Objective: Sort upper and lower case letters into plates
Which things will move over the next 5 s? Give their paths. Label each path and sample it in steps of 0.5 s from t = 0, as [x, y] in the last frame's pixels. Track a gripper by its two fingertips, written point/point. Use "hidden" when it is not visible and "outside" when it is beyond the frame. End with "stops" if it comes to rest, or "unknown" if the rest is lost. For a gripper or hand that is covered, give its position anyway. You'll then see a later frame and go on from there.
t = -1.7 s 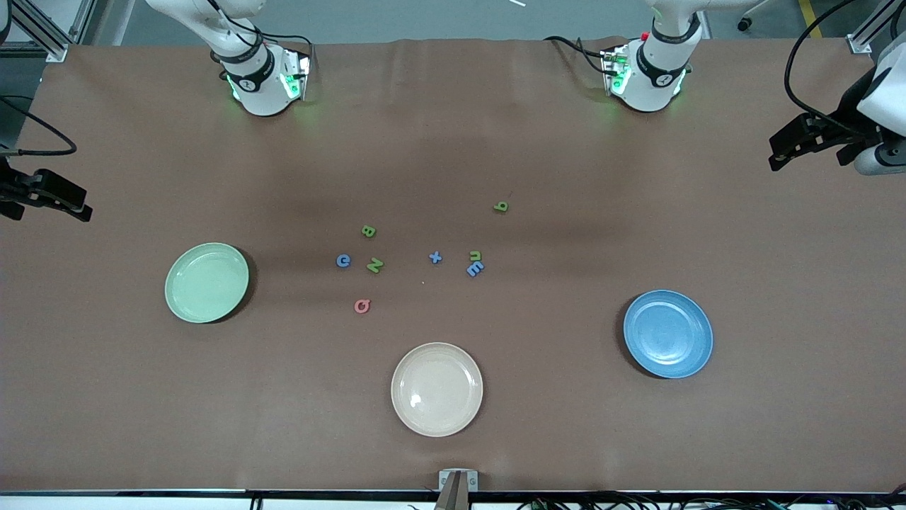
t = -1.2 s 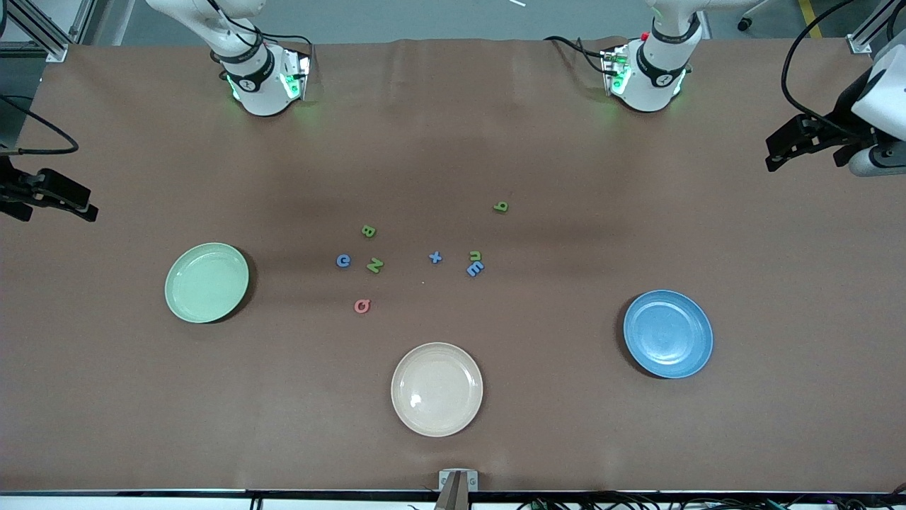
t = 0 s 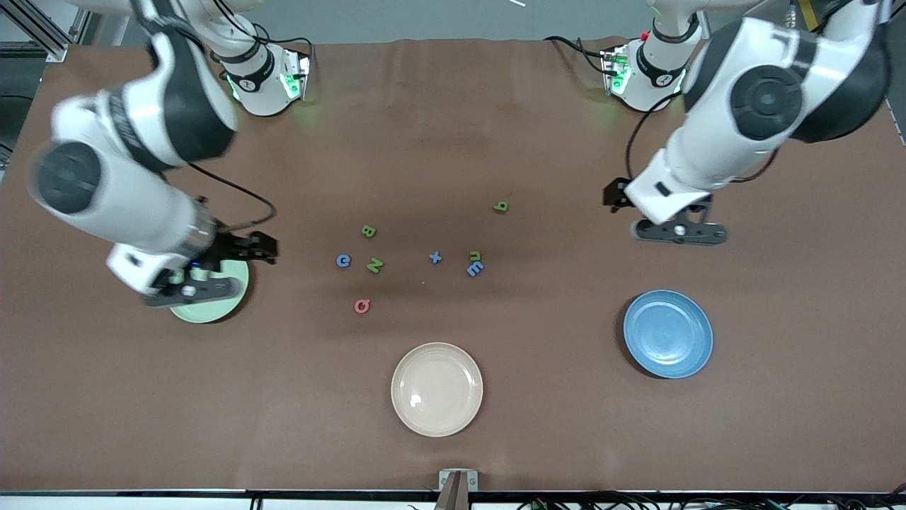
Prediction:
robot's left gripper: [613, 209]/[664, 213] [557, 206]/[602, 212] [527, 198]/[563, 201] [506, 201]/[536, 201] [489, 197]/[515, 198] [492, 205]/[516, 206] [489, 207]/[512, 208] stops
robot's right gripper: [223, 267]/[272, 259] [292, 287]/[334, 281] [336, 305]/[374, 304] [339, 309]/[373, 309] [352, 307]/[375, 306] [356, 309]/[370, 308] [323, 298]/[338, 298] [206, 277]/[221, 274] [184, 276]/[198, 272] [201, 267]/[214, 263] [202, 269]/[216, 265]

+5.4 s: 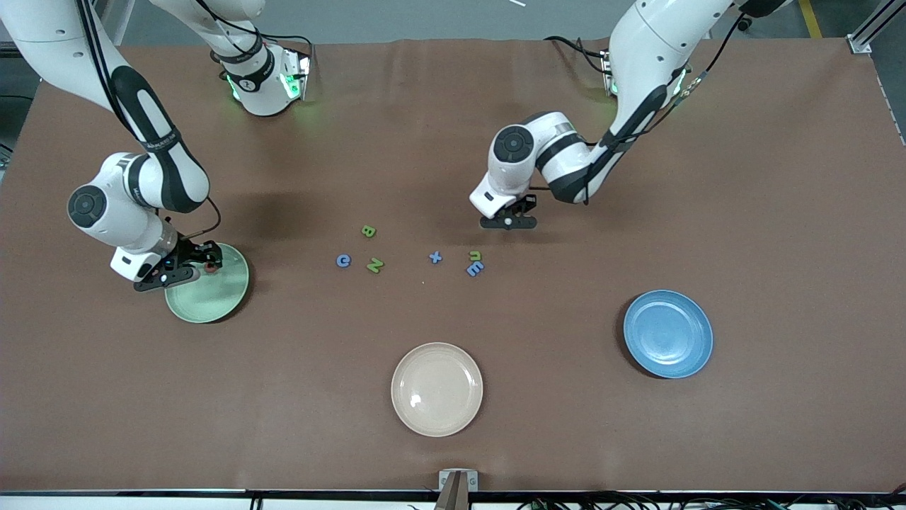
green letter p: hidden [590, 289] hidden hidden hidden [671, 353] stops
robot's left gripper: [498, 215]/[511, 215] [543, 266]/[558, 263] [645, 307]/[658, 301] [674, 337]/[686, 330] [665, 346]/[683, 336] [610, 338]/[641, 319] [516, 300]/[547, 281] [482, 276]/[515, 260] [474, 268]/[506, 252] [466, 271]/[493, 253] [466, 282]/[489, 264]
robot's right gripper: [194, 271]/[219, 265] [189, 271]/[226, 261] [246, 263]/[285, 260] [304, 263]/[341, 264] [320, 265]/[355, 267] [323, 260]/[352, 263] [328, 260]/[350, 261] [334, 261]/[346, 261] [297, 266]/[310, 266] [201, 278]/[215, 275] [195, 284]/[208, 281]

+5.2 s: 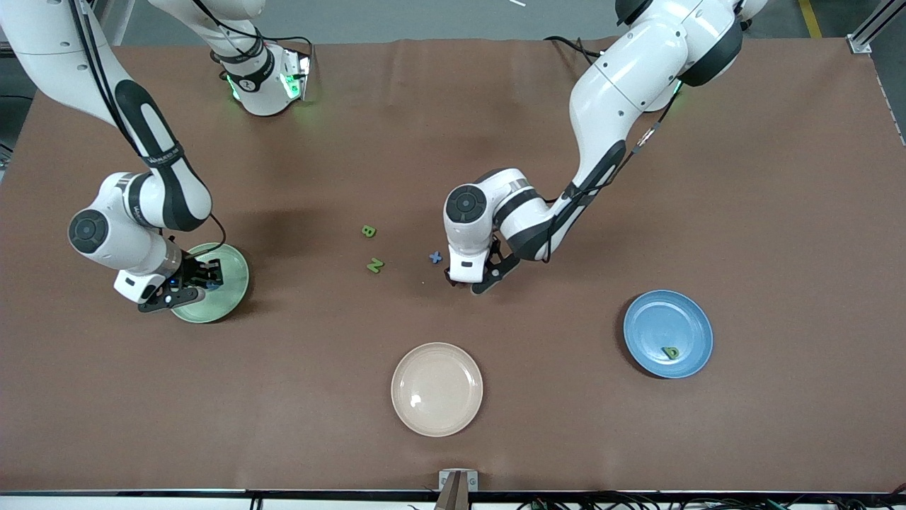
robot's left gripper: [463, 279]/[485, 262] [464, 277]/[480, 265] [474, 284]/[486, 274] [525, 313]/[537, 301] [590, 324]/[603, 313] [653, 328]/[667, 317] [668, 326]/[682, 315] [642, 332]/[674, 308] [544, 303]/[575, 280] [484, 273]/[507, 246] [471, 264]/[485, 242]
robot's right gripper: [206, 285]/[218, 282] [213, 282]/[226, 279] [206, 283]/[232, 275] [195, 270]/[232, 264] [289, 251]/[327, 256] [355, 260]/[388, 269] [360, 259]/[392, 269] [362, 261]/[390, 271] [370, 266]/[385, 271] [367, 266]/[380, 270] [283, 282]/[298, 283]

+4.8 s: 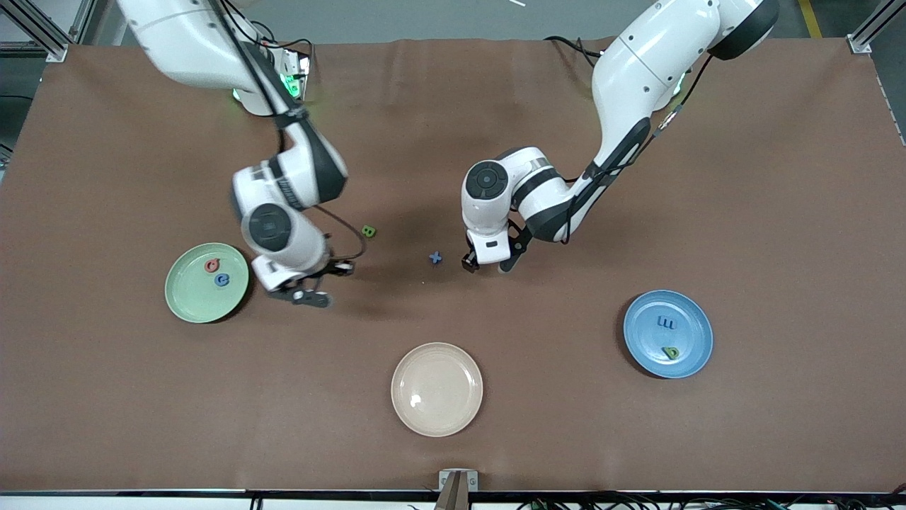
green letter u: hidden [473, 256] [477, 259] [499, 270] [500, 273] hidden hidden hidden hidden hidden hidden
robot's left gripper: [474, 267]/[491, 243] [465, 258]/[478, 237] [467, 255]/[475, 242] [477, 259]/[479, 256] [483, 271]/[489, 259] [489, 278]/[500, 257] [497, 283]/[507, 262] [497, 280]/[505, 262] [498, 282]/[502, 272] [558, 312]/[563, 300] [626, 321]/[633, 310]
robot's right gripper: [322, 270]/[336, 273] [230, 297]/[245, 296] [197, 307]/[211, 303] [193, 308]/[206, 303] [178, 310]/[211, 298] [215, 285]/[254, 279] [304, 247]/[343, 252] [349, 233]/[383, 242] [345, 231]/[378, 239] stops

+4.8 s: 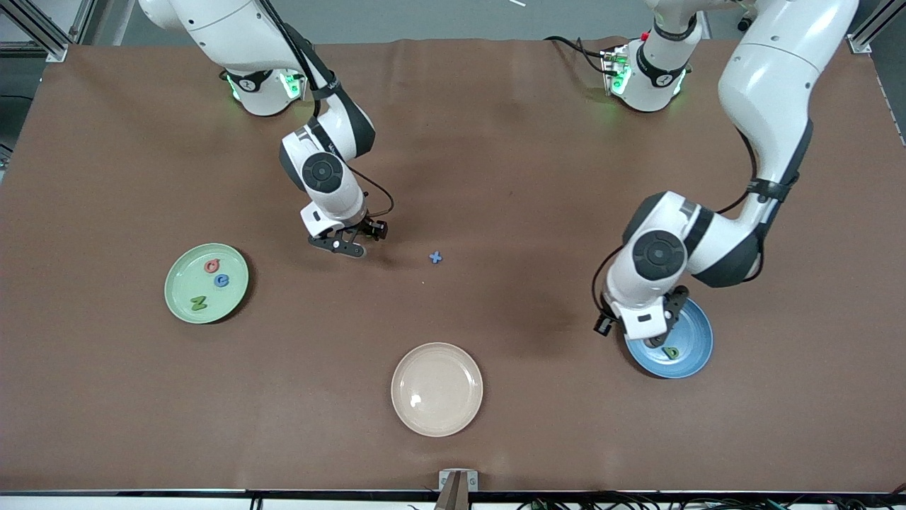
green letter B: hidden hidden [368, 231] [368, 231] hidden hidden hidden hidden [178, 292] [186, 291] [191, 289]
robot's left gripper: [605, 321]/[611, 310] [659, 325]/[666, 315] [655, 333]/[672, 307] [583, 322]/[605, 289] [502, 292]/[525, 262] [453, 287]/[478, 260] [428, 285]/[454, 262] [424, 287]/[445, 268] [424, 272]/[443, 255] stops
robot's right gripper: [351, 230]/[377, 237] [354, 230]/[378, 235] [356, 229]/[378, 234] [362, 230]/[377, 233] [364, 230]/[376, 233] [335, 237]/[349, 238] [225, 268]/[240, 266] [183, 278]/[197, 274] [175, 290]/[189, 287] [180, 291]/[194, 288] [185, 290]/[198, 286]

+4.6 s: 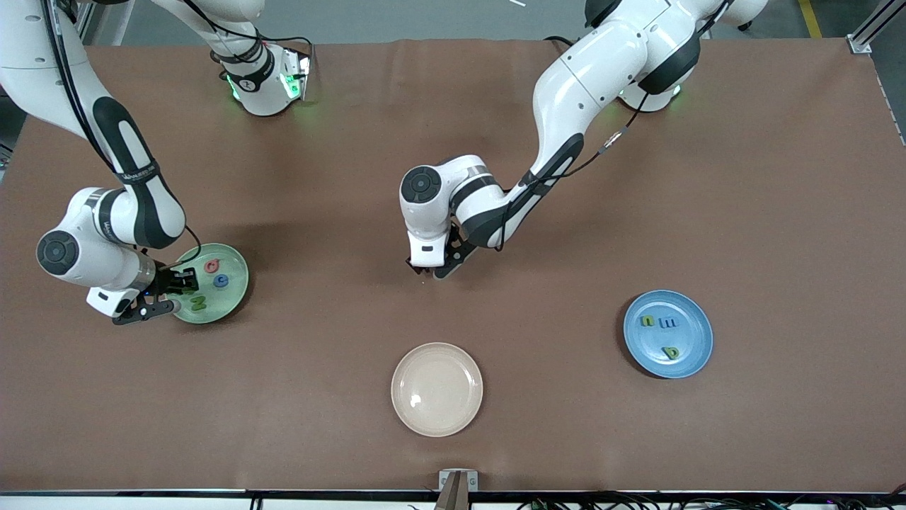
robot's left gripper: [426, 269]/[444, 252] [426, 267]/[444, 250] [427, 265]/[442, 251] [434, 262]/[441, 255] [508, 299]/[516, 290] [613, 313]/[620, 305] [677, 324]/[685, 316] [667, 332]/[694, 309] [707, 307]/[756, 289] [746, 260]/[807, 252] [773, 211]/[837, 202]
robot's right gripper: [182, 291]/[195, 287] [186, 290]/[199, 286] [170, 296]/[204, 287] [140, 273]/[183, 266] [72, 227]/[124, 222] [32, 196]/[90, 195] [60, 178]/[119, 177] [33, 180]/[92, 182] [24, 181]/[85, 183] stops

